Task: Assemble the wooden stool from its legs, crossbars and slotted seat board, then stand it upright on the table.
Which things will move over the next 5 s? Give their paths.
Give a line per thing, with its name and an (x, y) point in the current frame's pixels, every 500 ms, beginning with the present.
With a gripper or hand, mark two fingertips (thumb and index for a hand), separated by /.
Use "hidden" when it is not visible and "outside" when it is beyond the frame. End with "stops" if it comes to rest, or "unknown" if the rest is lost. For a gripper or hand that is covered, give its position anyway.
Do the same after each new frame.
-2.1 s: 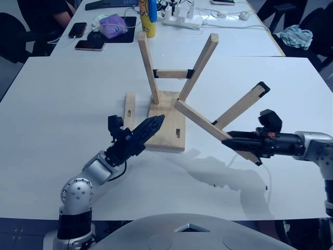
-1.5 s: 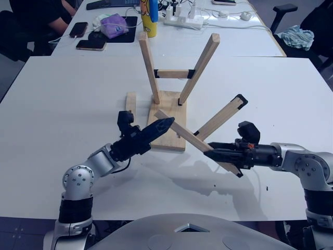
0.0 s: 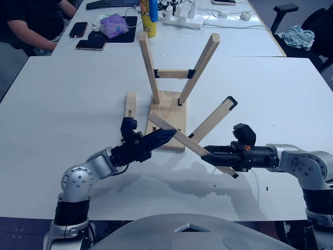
wooden seat board with two legs and crossbar: (172, 97) (172, 97) (172, 97) (173, 93) (174, 91) (174, 90) (174, 90) (174, 90) (176, 92) stops
T-shaped wooden leg with crossbar: (200, 136) (155, 102) (110, 68) (125, 69) (145, 89) (158, 101) (160, 103) (164, 105) (168, 108) stops
black smartphone: (79, 29) (79, 29) (79, 29) (79, 29) (79, 29) (79, 29) (79, 29) (79, 30) (80, 32) (81, 35) (81, 37)
left gripper: (173, 132)/(177, 131) (131, 102)/(134, 100) (88, 72)/(92, 69) (106, 72)/(111, 71) (126, 86)/(135, 93) (138, 94)/(150, 107) (141, 94)/(151, 108) (148, 97)/(156, 111) (155, 99)/(162, 113) (157, 99)/(163, 113) (157, 104)/(163, 118)
right gripper: (201, 157)/(203, 147) (193, 152)/(199, 136) (185, 147)/(194, 125) (176, 144)/(182, 122) (183, 144)/(188, 121) (179, 139)/(186, 120) (173, 129)/(183, 119) (174, 130)/(180, 125) (173, 130)/(176, 128) (172, 130)/(175, 129) (170, 131)/(173, 129)
hand on the left: outside outside outside outside outside outside outside outside outside (58, 32)/(58, 39) (83, 32)/(88, 38)

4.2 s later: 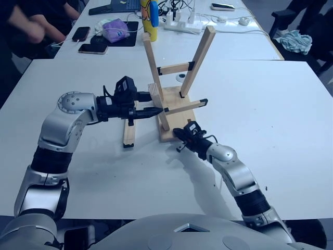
black smartphone: (81, 34) (81, 36) (78, 24) (73, 3) hidden hidden hidden hidden hidden hidden hidden
left gripper: (158, 96)/(163, 110) (157, 101)/(163, 115) (145, 92)/(154, 109) (124, 58)/(138, 78) (113, 22)/(134, 31) (138, 29)/(154, 31) (142, 45)/(150, 46) (100, 67)/(111, 67) (115, 103)/(133, 103) (120, 122)/(139, 122) (122, 127)/(136, 128)
hand on the left: (43, 32)/(41, 40) (68, 32)/(70, 39) (77, 20)/(82, 27) (73, 3)/(80, 10) (89, 7)/(94, 12) (99, 10)/(103, 14) stops

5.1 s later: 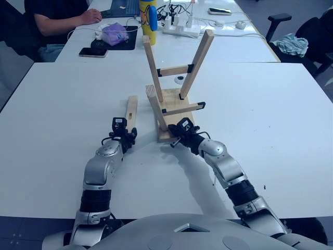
slotted wooden leg: (130, 121) (115, 109) (91, 76) (58, 34) (103, 14) (149, 20) (167, 36) (172, 45) (172, 46) (179, 35) (226, 33)
left gripper: (123, 127)/(135, 128) (109, 118)/(121, 118) (86, 91)/(101, 88) (50, 52)/(74, 52) (88, 15)/(119, 26) (127, 32)/(153, 47) (144, 50)/(162, 67) (148, 59)/(165, 76) (145, 57)/(164, 77) (132, 49)/(162, 78) (121, 70)/(156, 98)
right gripper: (168, 126)/(171, 124) (166, 123)/(170, 122) (176, 131)/(179, 129) (177, 132)/(179, 127) (183, 47)/(188, 37) (187, 26)/(192, 7) (194, 25)/(200, 1) (191, 22)/(192, 1) (188, 23)/(186, 7) (199, 15)/(198, 2) (245, 16)/(247, 2)
hand on the left: (98, 11)/(102, 16) (98, 6)/(103, 10) (107, 0)/(112, 3) (104, 0)/(109, 3) (101, 0)/(106, 2) (104, 0)/(110, 2) (105, 0)/(110, 3) (102, 0)/(106, 2) stops

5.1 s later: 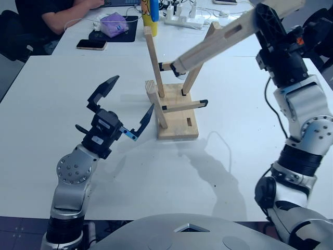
wooden seat board with two legs and crossbar: (176, 89) (176, 89) (176, 89) (176, 89) (176, 89) (176, 89) (174, 90) (161, 95) (145, 100) (142, 101) (145, 99)
T-shaped wooden leg with crossbar: (167, 104) (167, 104) (167, 104) (167, 104) (167, 104) (167, 104) (166, 106) (158, 113) (149, 120) (150, 122) (153, 114)
slotted wooden leg: (237, 33) (251, 70) (234, 97) (230, 98) (229, 97) (227, 97) (219, 94) (206, 95) (192, 96) stops
left gripper: (119, 76)/(154, 103) (126, 97)/(156, 122) (125, 104)/(156, 126) (127, 106)/(156, 128) (133, 104)/(159, 128) (134, 104)/(160, 129) (133, 105)/(160, 129) (131, 107)/(159, 129) (132, 106)/(159, 128) (136, 106)/(161, 127) (136, 103)/(159, 123)
right gripper: (256, 18)/(258, 3) (266, 60)/(264, 52) (249, 86)/(243, 82) (246, 86)/(240, 83) (244, 85)/(237, 82) (241, 85)/(233, 82) (232, 81)/(221, 79) (217, 83)/(204, 82) (201, 84)/(188, 84) (197, 85)/(183, 87) (200, 86)/(186, 86)

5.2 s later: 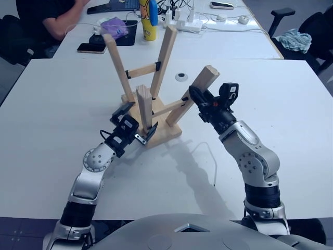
wooden seat board with two legs and crossbar: (148, 97) (159, 90) (195, 79) (181, 82) (181, 83) (181, 84) (181, 84) (180, 84) (178, 84) stops
T-shaped wooden leg with crossbar: (155, 108) (157, 106) (185, 91) (173, 95) (170, 96) (168, 96) (168, 96) (167, 96) (159, 95) (153, 94) (151, 94)
slotted wooden leg: (193, 95) (198, 92) (230, 84) (216, 88) (215, 90) (214, 91) (214, 91) (213, 91) (206, 93) (200, 95) (198, 95)
left gripper: (135, 102)/(158, 121) (130, 99)/(156, 119) (129, 100)/(155, 118) (130, 101)/(156, 119) (129, 104)/(155, 122) (128, 106)/(153, 123) (130, 108)/(154, 122) (153, 120)/(168, 131) (160, 122)/(167, 127) (162, 120)/(165, 122) (162, 120)/(165, 121)
right gripper: (202, 86)/(189, 85) (207, 84)/(194, 84) (240, 77)/(228, 75) (227, 80)/(214, 79) (232, 80)/(218, 82) (233, 86)/(221, 89) (216, 109)/(213, 109) (208, 111)/(205, 111) (196, 115)/(194, 116) (191, 118)/(188, 120) (214, 49)/(210, 49)

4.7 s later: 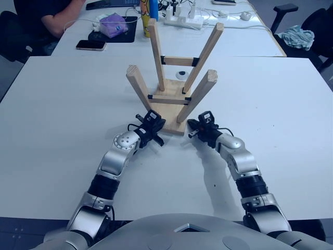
T-shaped wooden leg with crossbar: (151, 94) (151, 94) (151, 93) (150, 92) (147, 90) (147, 87) (148, 87) (149, 87) (152, 86) stops
slotted wooden leg: (198, 95) (198, 95) (197, 95) (196, 95) (193, 94) (192, 93) (193, 93) (194, 92) (197, 89) stops
left gripper: (163, 119)/(166, 120) (161, 120)/(164, 122) (161, 119)/(164, 121) (161, 118)/(163, 120) (157, 116)/(160, 118) (148, 109)/(151, 110) (138, 98)/(141, 99) (135, 94)/(138, 95) (124, 91)/(126, 91) (116, 90)/(119, 90) (118, 87)/(121, 87)
right gripper: (190, 119)/(187, 120) (230, 3)/(225, 2) (225, 1)/(220, 1) (212, 10)/(207, 10) (186, 27)/(182, 27) (178, 55)/(174, 55) (169, 127)/(167, 129) (175, 128)/(172, 130) (178, 126)/(176, 127) stops

